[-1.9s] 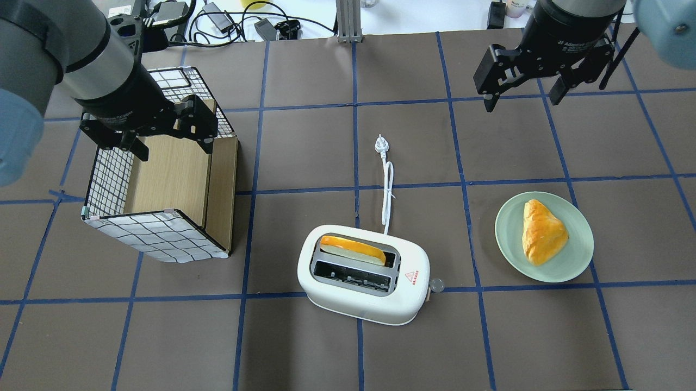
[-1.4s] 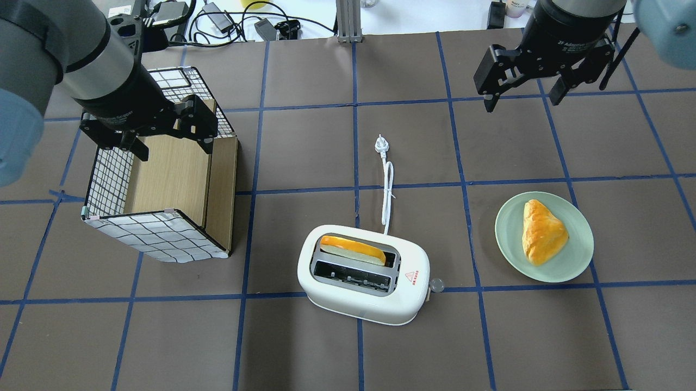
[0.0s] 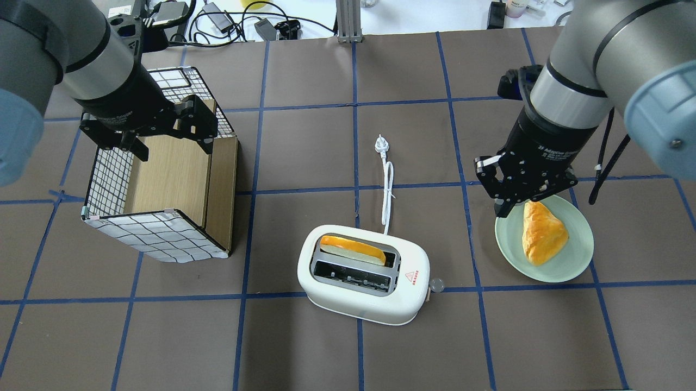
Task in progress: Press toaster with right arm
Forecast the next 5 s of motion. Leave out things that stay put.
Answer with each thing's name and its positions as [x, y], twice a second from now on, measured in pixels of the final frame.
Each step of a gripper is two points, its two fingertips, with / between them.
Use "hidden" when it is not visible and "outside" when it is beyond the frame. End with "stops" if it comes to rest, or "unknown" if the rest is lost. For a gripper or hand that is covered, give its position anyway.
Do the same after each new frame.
robot's right gripper: [494, 217]/[495, 218] [466, 253]/[466, 253] [455, 283]/[455, 283] [444, 291]/[444, 291] [438, 285]/[438, 285] [436, 279]/[437, 279] [435, 286]/[435, 286] [434, 288]/[434, 288] [432, 288]/[432, 288] [431, 287]/[432, 287] [434, 278]/[435, 278]

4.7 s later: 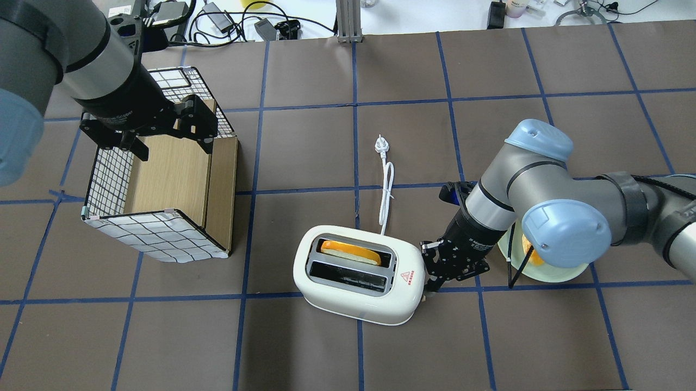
robot's right gripper: [432, 287]/[432, 287] [438, 265]/[438, 266] [457, 221]/[458, 221] [484, 150]/[503, 151] [483, 100]/[542, 96] [493, 104]/[554, 98] [486, 110]/[549, 110] [485, 113]/[547, 112] [486, 116]/[545, 113] [489, 115]/[549, 111] [491, 116]/[552, 112]

